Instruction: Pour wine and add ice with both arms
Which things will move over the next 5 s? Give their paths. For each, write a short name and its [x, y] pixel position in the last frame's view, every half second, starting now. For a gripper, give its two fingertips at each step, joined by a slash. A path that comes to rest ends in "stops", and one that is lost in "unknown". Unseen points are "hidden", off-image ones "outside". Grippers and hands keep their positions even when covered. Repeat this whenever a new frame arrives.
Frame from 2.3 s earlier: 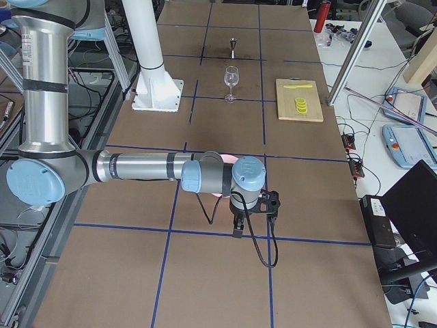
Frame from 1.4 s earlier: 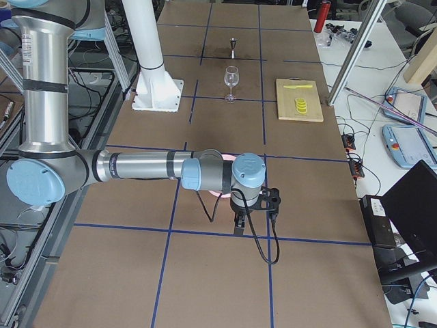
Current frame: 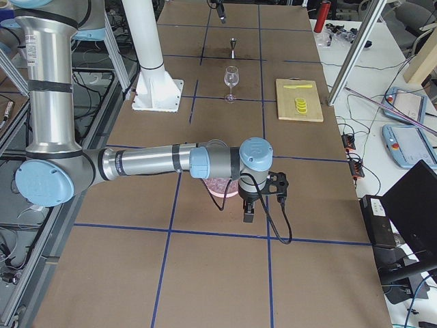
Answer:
robot's left gripper: [225, 17]/[225, 22] [217, 29]/[218, 35] [222, 33]/[223, 39] [227, 38]/[228, 45] [229, 43]/[230, 51] [231, 45]/[232, 52] [233, 44]/[234, 51] [234, 44]/[235, 50] [234, 45]/[235, 51] stops
robot's right gripper: [248, 194]/[247, 217] [247, 193]/[246, 217] [248, 190]/[247, 214] [249, 188]/[248, 211] stops

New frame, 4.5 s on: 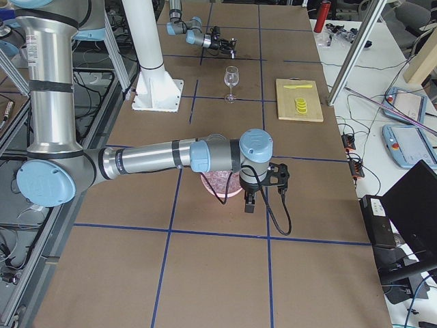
steel jigger: [233, 48] [233, 48] [234, 47] [235, 44] [239, 42] [242, 41] [244, 42] [246, 42] [246, 42] [246, 41] [244, 45]
robot's left gripper: [234, 46]/[235, 51] [235, 48]/[236, 51] [236, 48]/[237, 49] [238, 44]/[238, 46] [243, 41]/[243, 42] [249, 41]/[249, 43] [250, 42]/[250, 43] [249, 44]/[249, 46] [251, 41]/[250, 43] [251, 43]/[250, 45] [250, 47]/[248, 50]
robot's right gripper: [250, 184]/[248, 208] [250, 184]/[248, 208] [250, 183]/[248, 207] [250, 183]/[248, 206] [250, 180]/[249, 204] [257, 170]/[255, 193] [261, 146]/[257, 167] [256, 134]/[252, 153] [249, 135]/[245, 153] [241, 137]/[235, 154] [235, 138]/[229, 155]

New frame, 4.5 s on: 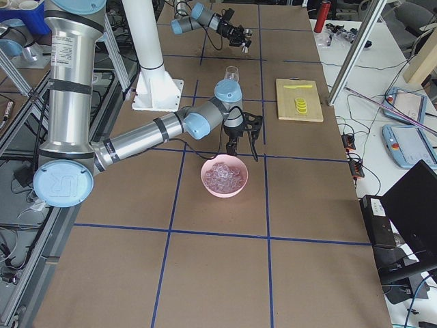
steel jigger: [247, 41] [244, 45] [241, 49] [238, 53] [237, 53] [236, 52] [235, 53] [234, 54] [234, 53] [234, 51] [234, 49]
robot's left gripper: [251, 43]/[250, 45] [249, 47]/[248, 50] [245, 54]/[244, 57] [243, 56]/[241, 59] [244, 53]/[242, 57] [242, 52]/[240, 55] [239, 54]/[238, 58] [239, 54]/[237, 57] [240, 52]/[238, 55] [240, 49]/[239, 53] [241, 49]/[239, 52]
robot's right gripper: [240, 137]/[235, 154] [235, 138]/[229, 155] [234, 136]/[227, 153] stops

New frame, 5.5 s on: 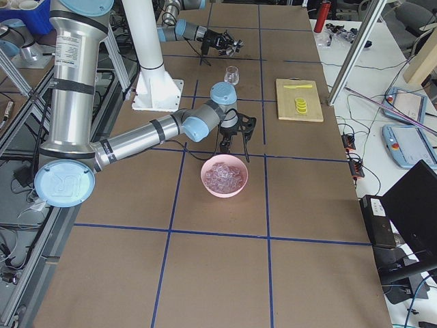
steel jigger: [234, 48] [235, 46] [235, 43] [234, 37] [233, 31] [233, 28] stops
robot's left gripper: [241, 47]/[239, 50] [240, 45]/[239, 49] [241, 44]/[240, 48] [240, 39]/[239, 43] [238, 32]/[236, 36] [236, 31]/[235, 34] [237, 30]/[236, 32] stops
robot's right gripper: [234, 135]/[227, 152] [234, 135]/[227, 152] [234, 135]/[227, 152] [234, 135]/[227, 152] [234, 137]/[227, 155] [235, 141]/[228, 158] [235, 149]/[229, 166] [231, 156]/[225, 172] [228, 161]/[222, 177] [226, 164]/[220, 179] [225, 167]/[221, 179]

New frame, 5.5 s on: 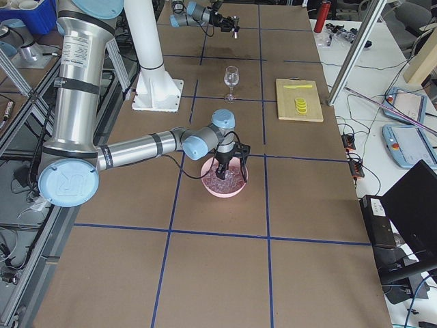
steel jigger: [236, 27] [236, 28] [235, 32] [235, 36] [234, 39] [234, 43] [234, 45] stops
clear ice cube: [221, 178] [221, 174] [222, 167] [224, 159] [226, 151] [227, 145] [227, 141] [227, 139] [227, 139] [228, 137] [228, 134]
robot's left gripper: [239, 28]/[238, 30] [239, 29]/[238, 30] [238, 33]/[237, 35] [237, 37]/[237, 38] [238, 41]/[237, 42] [237, 45]/[236, 46] [237, 46]/[236, 47] [237, 46]/[236, 47] [237, 46]/[236, 48] [236, 44]/[234, 49] [234, 42]/[230, 49]
robot's right gripper: [225, 170]/[222, 178] [224, 170]/[223, 175] [226, 162]/[224, 166] [229, 155]/[227, 160] [230, 147]/[229, 152] [231, 139]/[229, 144] [231, 136]/[230, 141] [231, 135]/[230, 140] stops

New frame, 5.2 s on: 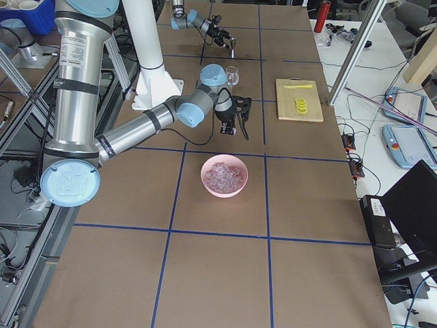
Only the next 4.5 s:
clear ice cube: [229, 133] [232, 111] [235, 89] [238, 67] [233, 63] [232, 64] [231, 66] [231, 68] [231, 73] [231, 79]
robot's left gripper: [233, 40]/[229, 47] [229, 41]/[224, 47] [224, 39]/[218, 44] [222, 35]/[216, 41] [220, 29]/[213, 33] [216, 27]/[209, 30] [214, 25]/[207, 28] [214, 24]/[207, 27] [217, 21]/[210, 25] [233, 13]/[225, 19]
robot's right gripper: [232, 129]/[231, 134] [238, 111]/[236, 116] [241, 81]/[239, 86] [243, 62]/[241, 67] [240, 56]/[238, 61] [233, 59]/[231, 63] [231, 61]/[229, 66] [231, 61]/[229, 66] [234, 54]/[229, 70] [238, 52]/[232, 69]

